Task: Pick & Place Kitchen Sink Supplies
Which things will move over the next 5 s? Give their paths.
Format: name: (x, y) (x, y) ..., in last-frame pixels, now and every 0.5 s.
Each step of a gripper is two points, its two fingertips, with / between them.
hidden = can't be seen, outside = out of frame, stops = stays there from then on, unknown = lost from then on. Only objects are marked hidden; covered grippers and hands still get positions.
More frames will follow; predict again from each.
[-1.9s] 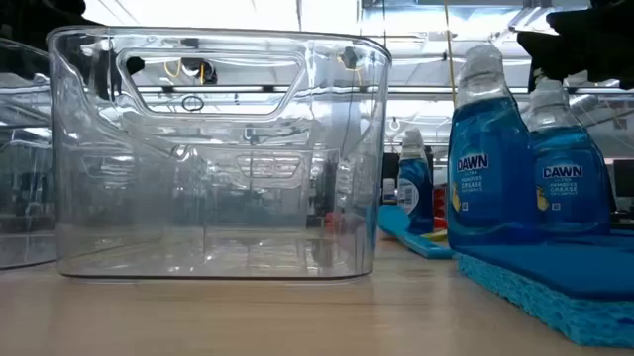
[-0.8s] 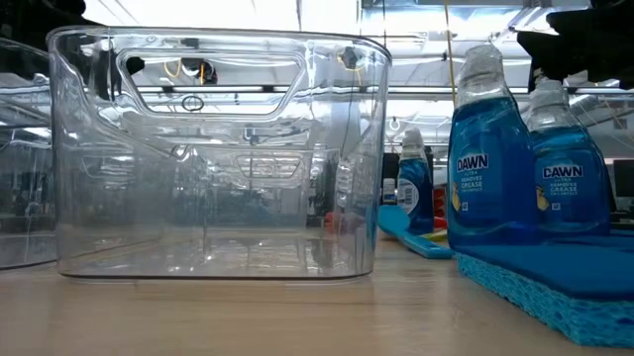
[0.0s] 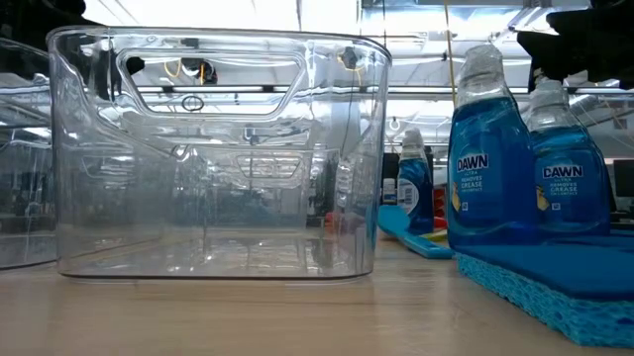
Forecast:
robot's right gripper: (547, 47)/(523, 61) (547, 47)/(523, 61) (547, 47)/(523, 61) (547, 47)/(523, 61) (545, 24)/(523, 50) (534, 13)/(515, 35) outside/(495, 24) (618, 91)/(595, 111) (581, 129)/(569, 145) (548, 139)/(547, 152) (540, 144)/(540, 148)

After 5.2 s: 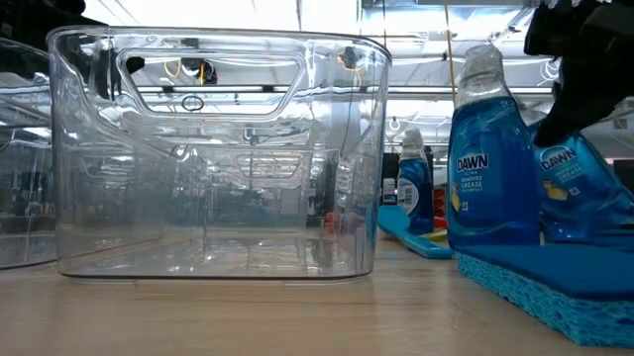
blue dish soap bottle: (568, 172) (547, 119) (513, 16) (459, 7) (419, 2) (407, 1) (405, 0) (406, 0) (384, 3) (284, 24) (215, 105)
robot's left gripper: (146, 62)/(113, 35) (146, 62)/(113, 35) (147, 53)/(116, 25) (150, 21)/outside (178, 16)/outside outside outside outside outside (282, 20)/(284, 16) (220, 97)/(222, 93)
robot's right gripper: (535, 138)/(534, 141) (520, 82)/(518, 91) outside outside outside outside outside outside outside outside outside

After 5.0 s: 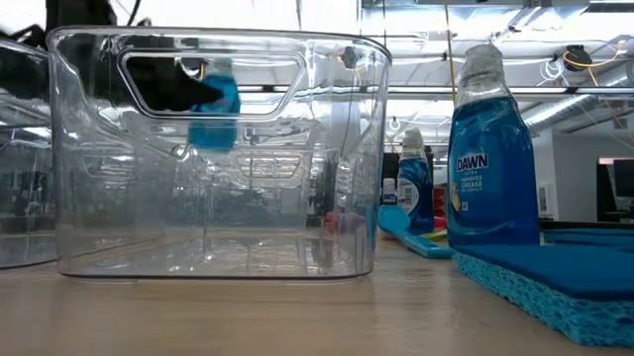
blue dish soap bottle: (215, 105) (207, 101) (206, 61) (165, 36) (181, 47) (177, 100) (173, 152) (170, 183) stops
robot's left gripper: (220, 97)/(222, 93) (209, 113)/(210, 110) (217, 41)/(217, 37) (169, 13)/(167, 9) (188, 40)/(190, 38) (193, 102)/(194, 99) (183, 125)/(191, 118) (183, 124)/(191, 118) (199, 57)/(204, 43) (228, 50)/(228, 37) (235, 61)/(238, 49)
robot's right gripper: outside outside outside outside outside outside outside outside outside (468, 14)/(463, 37) (550, 126)/(542, 144)

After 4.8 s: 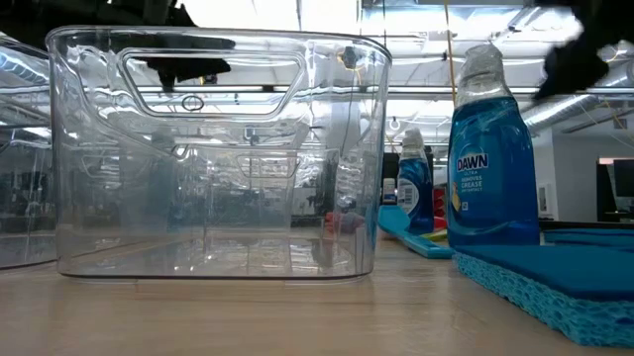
blue dish soap bottle: (490, 158) (490, 158) (472, 160) stops
blue dish soap bottle: hidden hidden hidden hidden hidden (432, 71) (401, 47) (386, 51) (370, 55) (357, 57) (356, 54)
robot's left gripper: (233, 64)/(236, 52) (235, 61)/(238, 49) (235, 61)/(238, 50) (235, 62)/(238, 50) (235, 63)/(238, 51) (241, 50)/(241, 34) (322, 15)/outside outside outside (390, 21)/(385, 0) (383, 35)/(380, 18)
robot's right gripper: (558, 70)/(538, 103) (505, 156)/(512, 163) (455, 190)/(474, 186) (455, 197)/(471, 190) (454, 188)/(459, 185) (424, 83)/(428, 85) (394, 55)/(396, 60) (384, 49)/(385, 55) (362, 56)/(363, 62) (353, 64)/(354, 70) (354, 62)/(355, 68)

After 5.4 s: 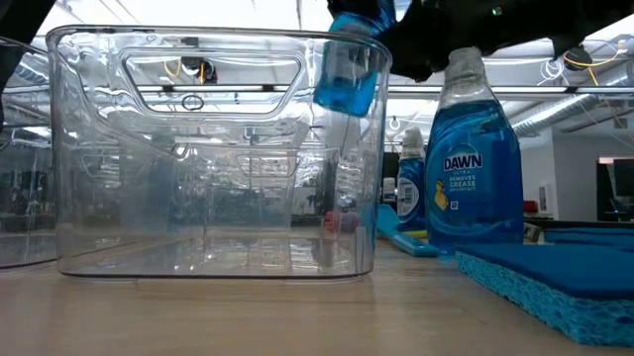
blue dish soap bottle: (355, 51) (299, 26) (276, 97) (257, 153) (246, 178) (243, 188) stops
robot's left gripper: (369, 24)/(364, 13) (299, 17)/(299, 9) (265, 90)/(266, 84) (263, 144)/(265, 140) (254, 164)/(255, 163) (251, 163)/(258, 165) (263, 94)/(271, 88) (268, 64)/(272, 51) stops
robot's right gripper: (353, 57)/(354, 66) (352, 42)/(354, 65) (352, 42)/(354, 63) (351, 36)/(353, 58) (351, 36)/(353, 58) (351, 36)/(353, 58) (370, 32)/(376, 50) (435, 128)/(452, 129) (435, 198)/(455, 197) (413, 215)/(437, 213) (403, 220)/(425, 218)

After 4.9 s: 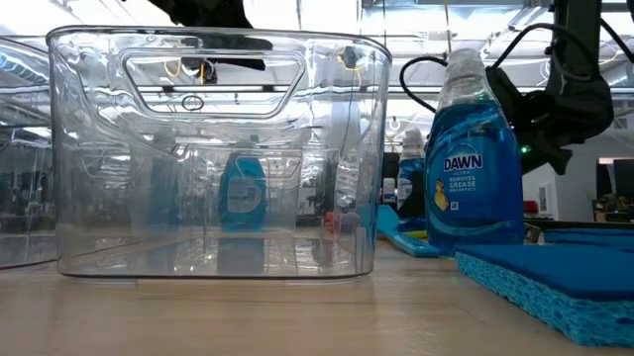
blue dish soap bottle: (417, 186) (417, 185) (408, 132) (391, 92) (392, 92) (393, 93) (370, 81) (331, 60) (290, 64) (246, 105) (211, 138)
robot's left gripper: (267, 66)/(271, 54) (267, 66)/(271, 54) (273, 62)/(278, 47) (346, 48)/(349, 36) (389, 50)/(391, 36) (399, 64)/(401, 45) (396, 70)/(397, 53) (367, 51)/(368, 42) (269, 29)/(272, 22) (234, 62)/(236, 55) (208, 136)/(212, 131)
robot's right gripper: (402, 220)/(426, 218) (410, 218)/(417, 217) (397, 158)/(402, 160) (386, 121)/(387, 125) (387, 127)/(387, 130) (388, 125)/(387, 128) (388, 120)/(386, 124) (382, 108)/(380, 116) (379, 99)/(377, 111) stops

